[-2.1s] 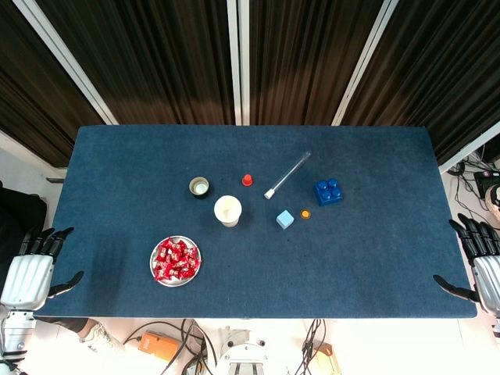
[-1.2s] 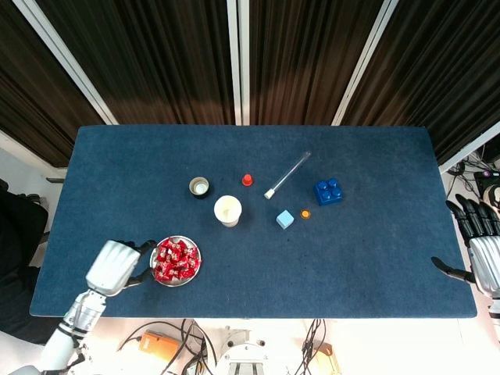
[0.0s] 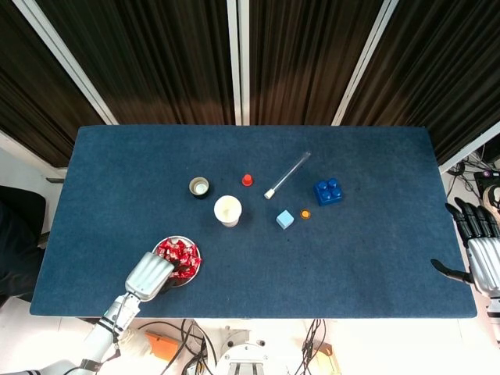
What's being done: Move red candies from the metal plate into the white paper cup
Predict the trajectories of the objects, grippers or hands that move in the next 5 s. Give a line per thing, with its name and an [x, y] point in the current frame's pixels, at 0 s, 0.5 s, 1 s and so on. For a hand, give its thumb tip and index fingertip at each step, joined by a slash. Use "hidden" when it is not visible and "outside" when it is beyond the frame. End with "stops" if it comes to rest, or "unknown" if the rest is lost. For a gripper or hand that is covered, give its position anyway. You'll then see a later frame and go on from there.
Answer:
red wrapped candy: [176, 273] [186, 241] [215, 211] [225, 209] [230, 216] stops
red wrapped candy: [175, 250] [175, 250] [175, 250] hidden [175, 250] [175, 251] [175, 252] [174, 252] [184, 240] [208, 218] [224, 211]
left robot hand: [175, 280]/[179, 264] [189, 246]/[189, 233] [216, 217]/[217, 203] [221, 215]/[223, 198] [199, 229]/[203, 202] [176, 260]/[178, 239] [176, 264]/[176, 245] [178, 260]/[174, 245] [189, 244]/[184, 233] [214, 221]/[211, 209] [231, 210]/[228, 195]
right robot hand: [431, 260]/[445, 204] [433, 262]/[448, 205] [437, 262]/[453, 206] [436, 262]/[452, 205] [435, 258]/[451, 202] [433, 257]/[449, 201] [434, 258]/[450, 202] [434, 259]/[450, 202] [435, 260]/[452, 204] [439, 261]/[457, 206] [441, 262]/[461, 206]

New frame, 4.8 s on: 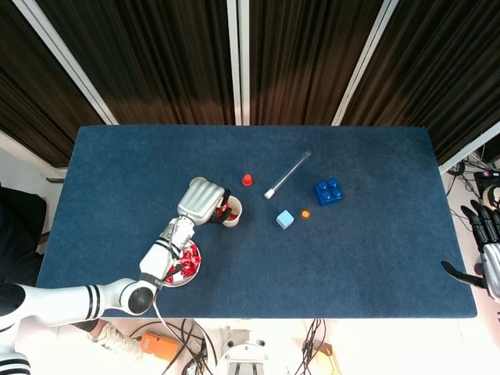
red wrapped candy: hidden hidden [166, 247] [166, 247] [167, 247] [167, 245] [192, 224] [216, 210] [227, 211] stops
left robot hand: [230, 210]/[227, 199] [233, 211]/[231, 190] [194, 223]/[197, 204] [173, 249]/[177, 230] [171, 253]/[173, 234] [170, 252]/[170, 237] [191, 231]/[191, 216] [217, 216]/[216, 202] [221, 215]/[225, 192] [190, 229]/[195, 205] [161, 277]/[169, 254]

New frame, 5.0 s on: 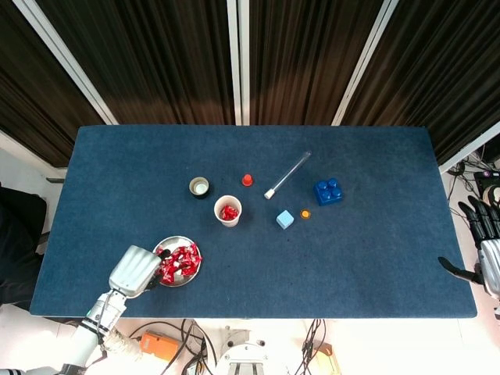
red wrapped candy: [166, 277] [167, 277] [168, 275] [170, 276] [170, 273] [171, 265] [202, 231] [221, 212] [229, 214] stops
left robot hand: [161, 277]/[169, 254] [167, 284]/[175, 269] [164, 281]/[170, 266] [162, 281]/[170, 266] [165, 281]/[172, 263] [169, 273]/[175, 254] [199, 239]/[202, 222] [221, 218]/[222, 203] [221, 220]/[228, 193] [197, 237]/[204, 211] [173, 265]/[179, 243]
right robot hand: [438, 258]/[459, 202] [437, 258]/[459, 203] [437, 257]/[457, 203] [438, 258]/[459, 203] [439, 259]/[460, 204] [441, 259]/[463, 204] [444, 260]/[467, 205] [446, 262]/[470, 206] [446, 261]/[471, 206] [443, 260]/[467, 205] [439, 260]/[462, 205]

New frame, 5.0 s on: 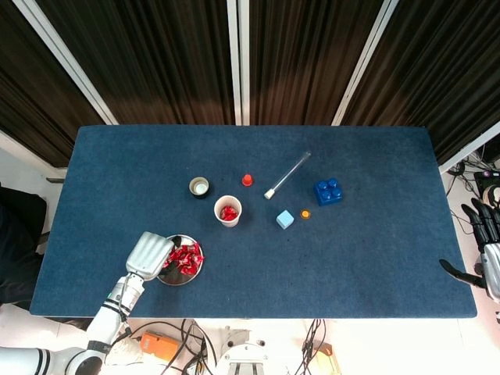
red wrapped candy: [173, 259] [173, 259] [173, 259] [180, 246] [197, 228] [220, 210] [224, 208] stops
left robot hand: [173, 265]/[179, 243] [169, 266]/[172, 247] [170, 267]/[172, 249] [177, 254]/[179, 238] [194, 235]/[195, 219] [217, 216]/[218, 199] [221, 214]/[223, 193] [200, 224]/[203, 199] [163, 247]/[167, 228] [161, 255]/[168, 236] [163, 255]/[167, 238]

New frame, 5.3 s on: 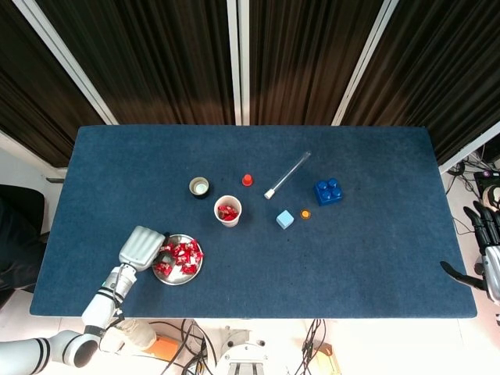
red wrapped candy: [166, 248] [193, 220] [215, 210] [225, 210] stops
red wrapped candy: [163, 268] [163, 268] hidden hidden [164, 268] [165, 269] [165, 268] [166, 263] [187, 239] [219, 215] [229, 213]
left robot hand: [164, 255]/[167, 239] [191, 227]/[192, 212] [215, 216]/[216, 202] [212, 217]/[215, 197] [184, 238]/[189, 214] [164, 267]/[169, 246] [164, 275]/[170, 257] [167, 269]/[171, 253] [188, 245]/[191, 230] [221, 220]/[223, 204] [228, 213]/[232, 193]

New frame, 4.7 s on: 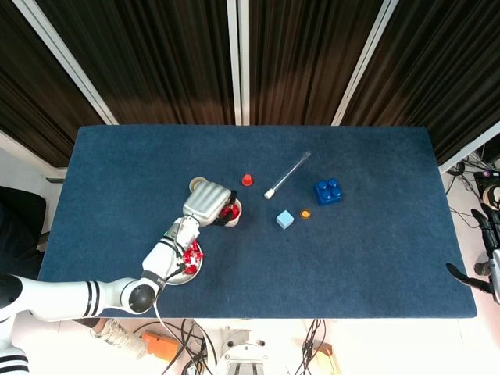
red wrapped candy: [183, 259] [183, 259] [183, 259] [183, 259] [183, 259] [181, 260] [181, 259] [202, 222] [222, 206] [226, 208] [225, 210]
left robot hand: [231, 213]/[234, 198] [226, 213]/[231, 189] [183, 240]/[188, 218] [175, 259]/[185, 240] [176, 265]/[184, 246] [174, 266]/[180, 250] [175, 266]/[180, 251] [198, 230]/[200, 214] [220, 212]/[221, 196] [223, 213]/[227, 188] [174, 213]/[173, 177]
right robot hand: [446, 264]/[471, 209] [445, 262]/[470, 207] [440, 261]/[463, 206] [438, 260]/[459, 205] [437, 260]/[459, 205] [438, 259]/[460, 205] [438, 259]/[460, 204] [439, 261]/[461, 205] [445, 262]/[470, 207] stops

